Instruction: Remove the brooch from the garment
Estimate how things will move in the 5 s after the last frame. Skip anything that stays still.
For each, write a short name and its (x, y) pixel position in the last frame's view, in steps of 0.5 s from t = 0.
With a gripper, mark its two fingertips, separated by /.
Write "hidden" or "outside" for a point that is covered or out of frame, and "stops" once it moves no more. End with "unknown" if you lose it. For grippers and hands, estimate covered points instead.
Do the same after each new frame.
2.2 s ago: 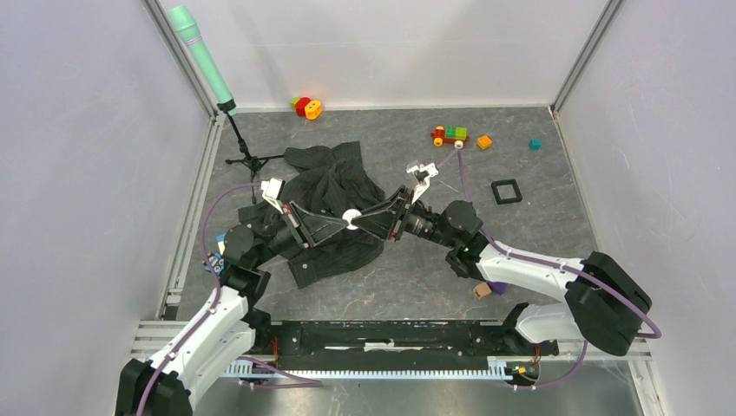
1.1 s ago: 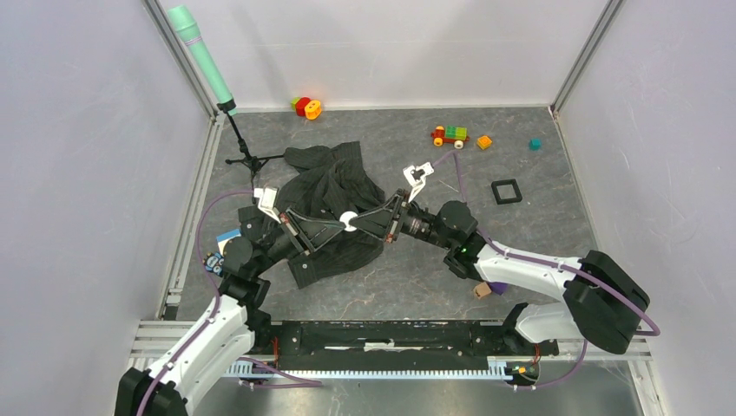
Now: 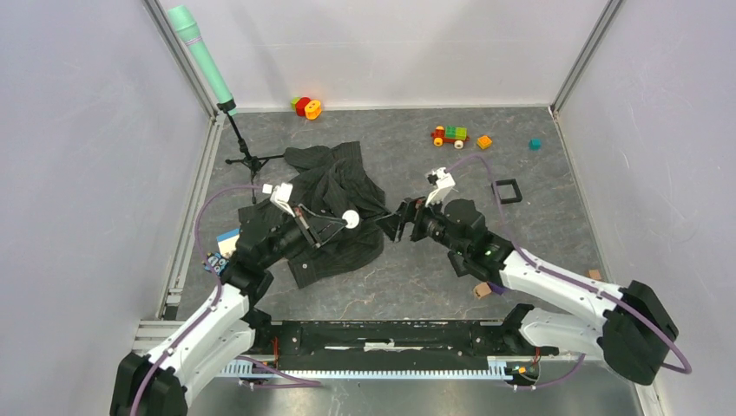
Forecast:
round blue brooch: (351, 218) hidden hidden hidden hidden hidden hidden hidden hidden hidden (396, 283)
black square box: (462, 262) (464, 261) (464, 262) (458, 264) (447, 264) (433, 265) (426, 266) stops
robot's left gripper: (345, 220)/(345, 220) (346, 229)/(346, 229) (342, 223)/(342, 223) (334, 225)/(334, 225) (334, 236)/(334, 236) (344, 251)/(353, 258) (344, 251)/(364, 262) (344, 254)/(361, 263) (346, 253)/(360, 260) (351, 253)/(362, 258) (360, 246)/(369, 251)
robot's right gripper: (377, 219)/(401, 212) (446, 238)/(476, 236) (447, 257)/(474, 254) (442, 264)/(468, 257) (440, 263)/(463, 257) (425, 263)/(444, 259) (418, 263)/(436, 260) (416, 262)/(434, 259) (416, 262)/(433, 259) stops

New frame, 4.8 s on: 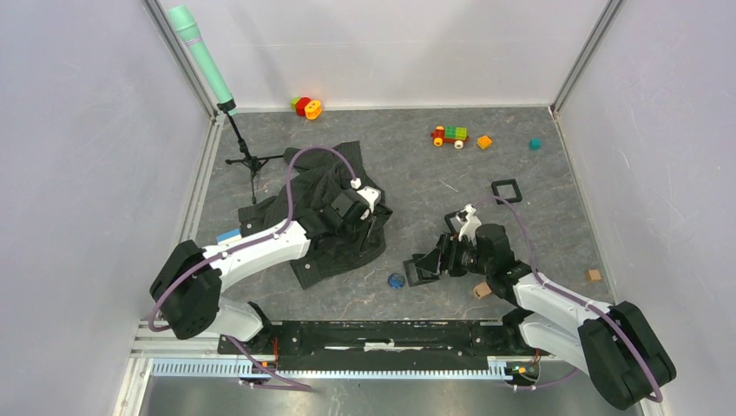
round blue brooch: (396, 280) (396, 287) (397, 290) hidden hidden hidden (350, 254) (346, 253) (352, 254) (351, 249) hidden
black square box: (421, 270) (425, 265) (430, 263) (433, 262) (434, 262) (434, 262) (434, 262) (434, 262) (434, 262) (433, 261) (424, 257)
robot's left gripper: (357, 244)/(366, 248) (364, 260)/(383, 273) (377, 274)/(395, 294) (387, 277)/(401, 296) (395, 279)/(403, 291) (381, 267)/(389, 277) (350, 235)/(364, 244) (341, 241)/(362, 254) (348, 247)/(360, 253) (347, 242)/(358, 247) (376, 243)/(387, 249)
robot's right gripper: (417, 264)/(431, 264) (420, 259)/(434, 260) (428, 255)/(442, 257) (429, 255)/(443, 257) (429, 255)/(444, 257) (430, 254)/(445, 256) (430, 255)/(444, 256) (430, 253)/(444, 255) (429, 254)/(444, 255) (429, 253)/(443, 254) (425, 247)/(436, 249)

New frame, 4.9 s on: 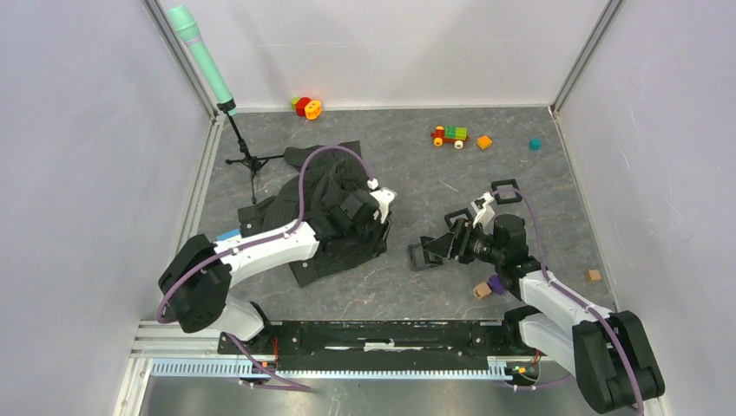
round blue brooch: hidden hidden hidden hidden (415, 264) (414, 264) (427, 253) (458, 248) (473, 254) stops
black square box: (424, 256) (419, 262) (417, 257) (417, 257) (417, 258) (419, 260) (430, 250) (459, 246) (474, 252) stops
robot's left gripper: (373, 241)/(384, 248) (401, 243)/(411, 249) (406, 247)/(416, 253) (412, 250)/(421, 255) (410, 250)/(424, 257) (400, 244)/(418, 254) (375, 244)/(394, 251) (346, 235)/(368, 240) (322, 224)/(347, 225) (308, 222)/(331, 221) (319, 203)/(337, 200)
robot's right gripper: (425, 246)/(437, 249) (423, 252)/(431, 258) (422, 246)/(429, 251) (422, 246)/(429, 252) (422, 247)/(429, 253) (422, 248)/(430, 255) (427, 238)/(441, 242) (453, 244)/(474, 245) (457, 241)/(487, 241) (406, 220)/(423, 215) (372, 204)/(372, 204)

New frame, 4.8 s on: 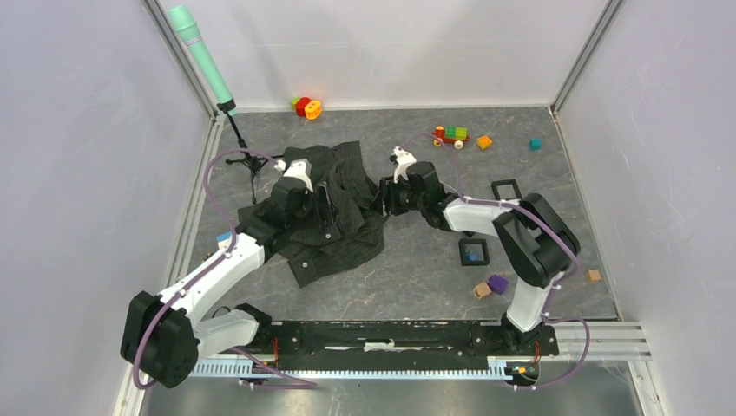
dark pinstriped shirt: (323, 214) (331, 199) (336, 136) (362, 144) (358, 170) (364, 225) (360, 235) (369, 207) (374, 187) stops
robot's left gripper: (313, 213)/(336, 210) (335, 189)/(335, 189) (300, 65)/(300, 65) (326, 108)/(326, 108) (341, 119)/(341, 119) (359, 281)/(359, 281) (334, 232)/(350, 233) (327, 244)/(338, 241) (315, 186)/(341, 176) (265, 212)/(297, 207) (256, 202)/(284, 197)
robot's right gripper: (372, 206)/(383, 202) (383, 157)/(383, 157) (445, 40)/(445, 40) (449, 56)/(449, 56) (437, 83)/(437, 83) (433, 242)/(433, 242) (401, 247)/(417, 240) (396, 237)/(411, 232) (420, 164)/(451, 159) (494, 212)/(530, 214) (503, 204)/(536, 207)

